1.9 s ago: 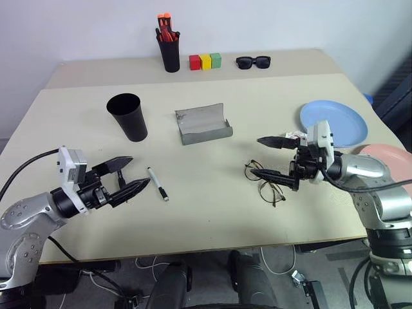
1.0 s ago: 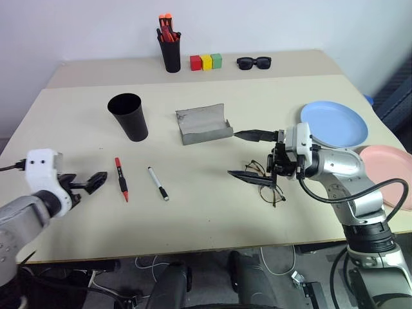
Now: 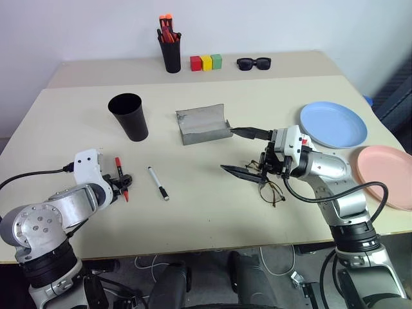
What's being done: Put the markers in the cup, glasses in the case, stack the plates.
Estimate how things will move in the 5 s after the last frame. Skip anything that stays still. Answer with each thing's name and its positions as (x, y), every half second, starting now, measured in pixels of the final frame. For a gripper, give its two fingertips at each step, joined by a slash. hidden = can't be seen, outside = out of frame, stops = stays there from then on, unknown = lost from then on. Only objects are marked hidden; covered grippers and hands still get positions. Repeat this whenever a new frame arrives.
red and black marker: (120, 180) (127, 182) (132, 109) (104, 46) (95, 48) (116, 94) (124, 105) (131, 113) stops
left gripper: (109, 176)/(131, 178) (126, 182)/(130, 183) (129, 116)/(135, 118) (103, 55)/(109, 55) (92, 52)/(100, 51) (104, 85)/(123, 87) (119, 121)/(144, 121) (138, 158)/(169, 156) (147, 163)/(177, 162) (148, 164)/(176, 165) (152, 169)/(176, 171)
right gripper: (230, 130)/(220, 165) (230, 130)/(221, 164) (242, 121)/(231, 150) (246, 116)/(235, 142) (246, 114)/(234, 141) (245, 114)/(233, 140) (243, 115)/(231, 141) (240, 116)/(229, 143) (239, 116)/(228, 143) (239, 117)/(227, 143) (238, 119)/(226, 145)

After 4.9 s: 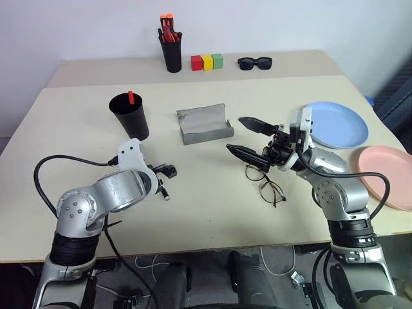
white marker with black cap: (158, 184) (164, 183) (168, 181) (153, 181) (138, 182) (131, 182) (134, 180) (161, 132) (102, 30) (100, 57) (108, 93)
left gripper: (149, 168)/(175, 170) (162, 173)/(181, 175) (165, 182)/(170, 182) (148, 186)/(159, 189) (132, 189)/(148, 196) (124, 191)/(144, 199) (129, 190)/(133, 194) (154, 146)/(158, 150) (104, 50)/(110, 51) (104, 75)/(110, 75) (99, 88)/(117, 87)

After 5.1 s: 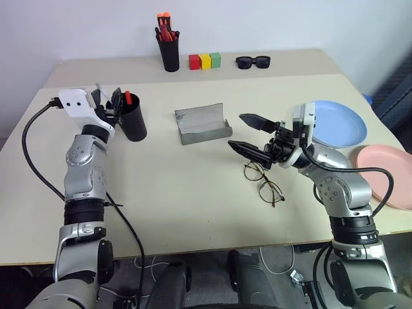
gray glasses case: (203, 124) (203, 124) (203, 124) (203, 127) (184, 149) (181, 155) stops
round-framed eyeglasses: (264, 183) (264, 183) (264, 183) (264, 183) (264, 183) (264, 183) (264, 183) (264, 183) (264, 183) (264, 183) (258, 148)
left gripper: (97, 89)/(119, 88) (142, 62)/(173, 71) (198, 126)/(215, 142) (206, 135)/(213, 142) (182, 157)/(185, 163) (183, 157)/(182, 179) (170, 149)/(172, 179) (156, 150)/(161, 181) (151, 150)/(159, 181) (152, 148)/(161, 180) (144, 146)/(154, 177)
right gripper: (239, 116)/(228, 141) (238, 113)/(226, 140) (244, 112)/(230, 138) (246, 111)/(231, 137) (245, 111)/(231, 137) (245, 111)/(230, 137) (261, 134)/(246, 158) (276, 154)/(256, 172) (278, 165)/(261, 178) (269, 176)/(264, 180) (264, 141)/(259, 144)

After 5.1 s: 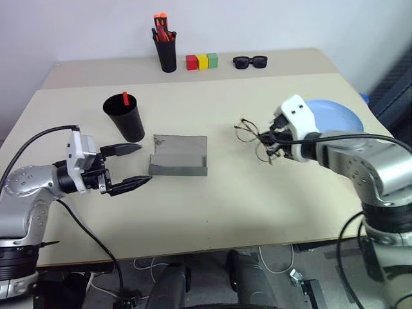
gray glasses case: (181, 155) (181, 155) (181, 155) (179, 159) (181, 164) (181, 164) (181, 164) (181, 165) (176, 176) (174, 185) (174, 185)
round-framed eyeglasses: (257, 141) (182, 130) (178, 153) (182, 163) (182, 173) (182, 173) (182, 173) (182, 173) (179, 176) hidden hidden
left gripper: (142, 146)/(153, 176) (134, 153)/(147, 182) (134, 155)/(147, 185) (136, 152)/(149, 181) (136, 150)/(149, 180) (146, 129)/(163, 154) (177, 114)/(182, 116) (180, 135)/(185, 138) (174, 151)/(180, 156) (172, 153)/(176, 156) (178, 134)/(186, 152)
right gripper: (263, 134)/(258, 137) (188, 124)/(183, 127) (184, 147)/(180, 149) (188, 155)/(182, 160) (191, 156)/(177, 172) (191, 113)/(175, 135) (222, 129)/(209, 154) (221, 131)/(207, 155) (221, 130)/(207, 154) (224, 127)/(210, 152) (306, 141)/(289, 154)

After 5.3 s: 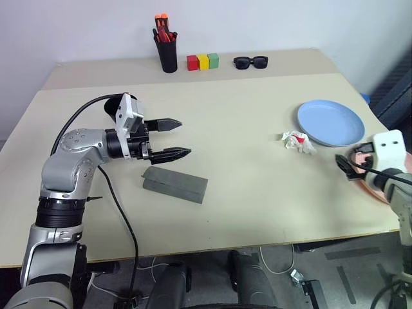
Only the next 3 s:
pink plate: (393, 176) (376, 151) (354, 119) (340, 108) (333, 115) (331, 118) (331, 118)
crumpled white and red tissue: (299, 142) (299, 142) (299, 142) (299, 142) (299, 142) (299, 126) (307, 117)
right gripper: (355, 149)/(336, 155) (348, 138)/(335, 144) (330, 118)/(322, 123) (314, 115)/(305, 121) (304, 128)/(285, 136) (303, 124)/(288, 131) (321, 107)/(311, 111)

